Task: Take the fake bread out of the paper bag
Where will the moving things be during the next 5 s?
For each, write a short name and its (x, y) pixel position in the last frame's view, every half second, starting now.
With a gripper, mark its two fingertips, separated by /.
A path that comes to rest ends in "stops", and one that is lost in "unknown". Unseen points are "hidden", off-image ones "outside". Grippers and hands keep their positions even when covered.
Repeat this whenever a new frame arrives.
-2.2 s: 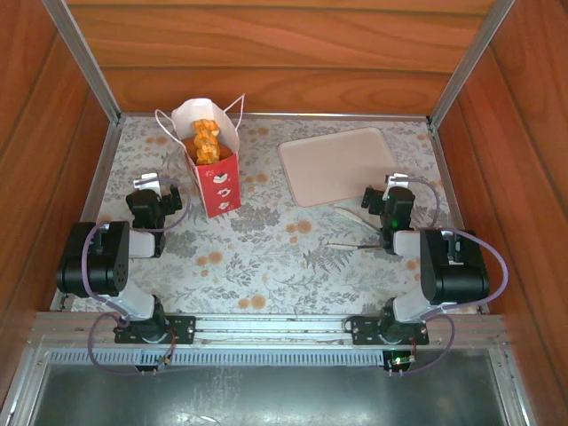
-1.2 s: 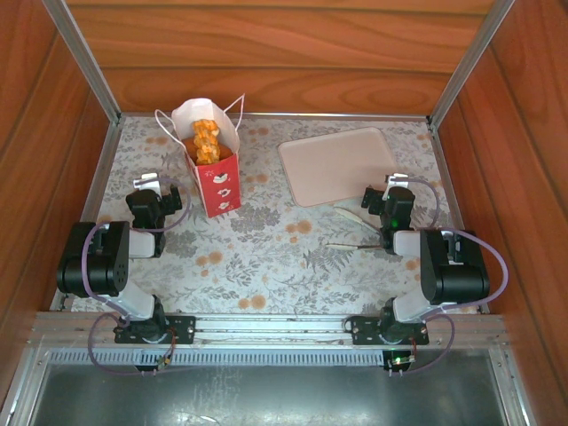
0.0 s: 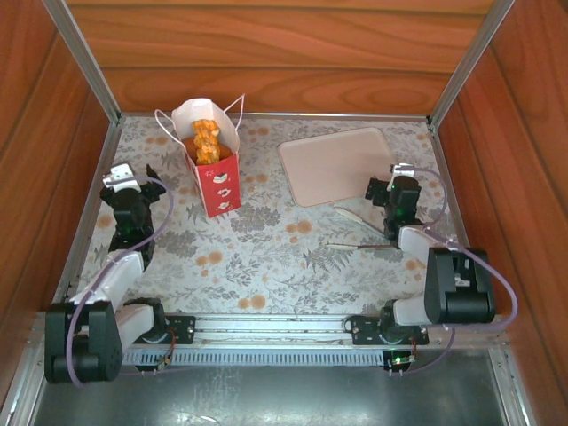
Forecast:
pink tray: (339, 167) (339, 167) (339, 167) (337, 168) (333, 169) (327, 171) stops
robot's left gripper: (114, 178)/(148, 166) (101, 178)/(132, 158) (116, 174)/(145, 154) (123, 171)/(151, 153) (144, 152)/(170, 141) (162, 146)/(185, 136) (173, 140)/(194, 132) (171, 145)/(193, 137) stops
robot's right gripper: (374, 178)/(405, 184) (342, 167)/(371, 168) (294, 195)/(313, 193) (291, 206)/(301, 205) (278, 200)/(281, 199) (255, 202)/(258, 201) (250, 209)/(272, 203) (322, 212)/(352, 216) (360, 208)/(385, 223) (366, 213)/(386, 233) (361, 221)/(379, 242)

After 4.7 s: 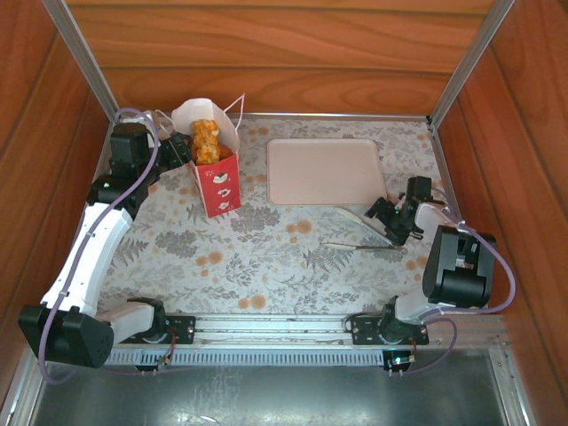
white-tipped metal tongs: (365, 235) (353, 240) (339, 247) (331, 251) (330, 251) (330, 251) (330, 251) (330, 251) (328, 251) (324, 251) (319, 250)
robot's right gripper: (366, 214)/(385, 234) (354, 224)/(372, 246) (327, 240)/(349, 258) (315, 254)/(343, 265) (315, 258)/(343, 264) (317, 258)/(342, 262) (318, 260)/(343, 263) (318, 261)/(343, 263) (318, 263)/(343, 265) (323, 265)/(334, 266) (315, 264)/(322, 264)

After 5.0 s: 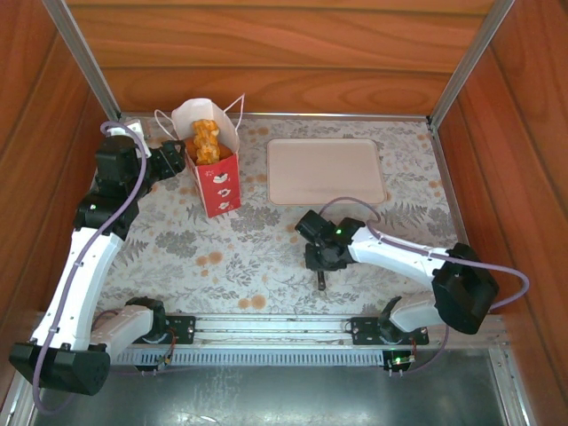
white-tipped metal tongs: (319, 250) (309, 211) (298, 192) (294, 190) (296, 191) (298, 192) (298, 190) (296, 184) (298, 184) (303, 182) (308, 180)
robot's left gripper: (160, 150)/(183, 143) (159, 150)/(182, 143) (159, 151)/(182, 144) (161, 152)/(185, 145) (163, 138)/(187, 130) (172, 144)/(192, 137) (173, 141)/(190, 135) (175, 140)/(184, 137) (172, 131)/(172, 131) (176, 105)/(176, 105) (213, 111)/(213, 111)
robot's right gripper: (315, 263)/(322, 263) (300, 221)/(307, 221) (293, 200)/(303, 203) (290, 200)/(298, 203) (293, 198)/(299, 200) (295, 198)/(301, 201) (295, 196)/(302, 199) (293, 190)/(300, 193) (294, 190)/(301, 193) (298, 189)/(305, 192) (303, 192)/(310, 195)

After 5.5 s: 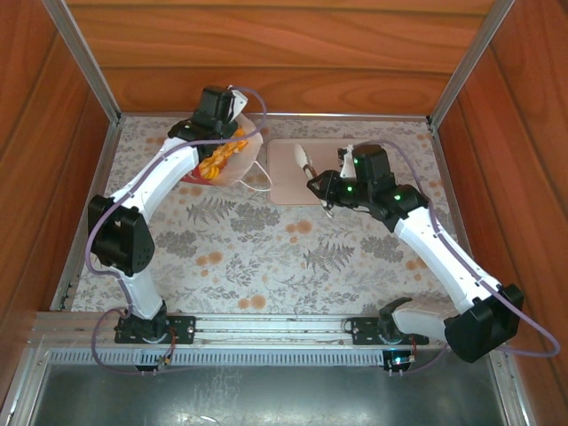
red paper bag: (221, 154) (225, 155) (229, 156) (232, 157) stops
white-tipped metal tongs: (312, 178) (293, 176) (273, 174) (263, 173) (256, 174) (257, 176) (264, 177) (271, 178) (290, 174) (316, 166) (343, 159)
braided fake bread: (223, 150) (229, 151) (235, 153) (239, 155) (241, 156) (243, 156) (245, 156) (247, 155) (266, 150) (297, 142) (328, 134)
robot's left gripper: (218, 114)/(218, 114) (228, 114)/(228, 114) (230, 116)/(230, 116) (233, 119)/(233, 119) (239, 121)/(239, 121) (238, 121)/(238, 121) (235, 119)/(235, 119) (233, 115)/(233, 115) stops
robot's right gripper: (308, 185)/(316, 188) (278, 183)/(286, 188) (264, 178)/(275, 187) (260, 176)/(270, 186) (254, 179)/(264, 188) (253, 179)/(260, 186) (258, 180)/(265, 186) (268, 183)/(275, 188) (279, 184)/(287, 188) (307, 178)/(316, 182) (344, 162)/(355, 165)

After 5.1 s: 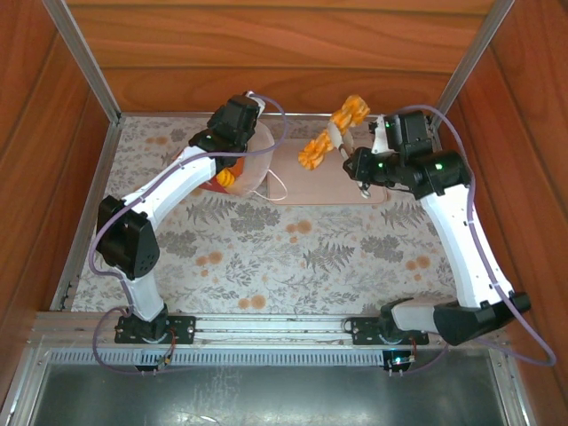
white-tipped metal tongs: (348, 157) (357, 161) (366, 164) (375, 160) (379, 160) (379, 163) (375, 168) (373, 168) (374, 168) (375, 169) (377, 164)
braided fake bread: (334, 132) (343, 149) (352, 166) (365, 163) (372, 164) (372, 168) (370, 174) stops
robot's right gripper: (345, 166)/(355, 169) (341, 175)/(351, 176) (364, 175)/(375, 174) (378, 167)/(389, 165) (385, 169)/(395, 166) (382, 173)/(392, 170) (376, 178)/(390, 174) (373, 178)/(391, 172) (374, 177)/(387, 173) (374, 180)/(390, 174) (378, 174)/(393, 169)

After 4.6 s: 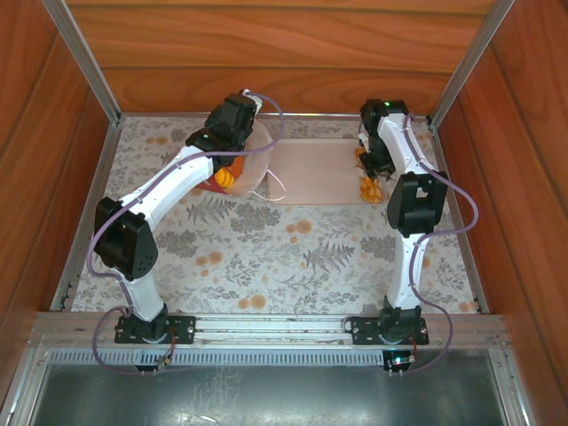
white-tipped metal tongs: (375, 169) (377, 162) (372, 162) (345, 166) (307, 168) (279, 170) (266, 165) (263, 164) stops
robot's right gripper: (375, 180)/(390, 175) (379, 173)/(394, 168) (377, 165)/(388, 164) (347, 171)/(353, 172) (306, 180)/(314, 180) (279, 179)/(289, 179) (263, 172)/(275, 172) (261, 170)/(275, 170) (257, 171)/(271, 170) (255, 172)/(266, 172) (261, 172)/(268, 171)

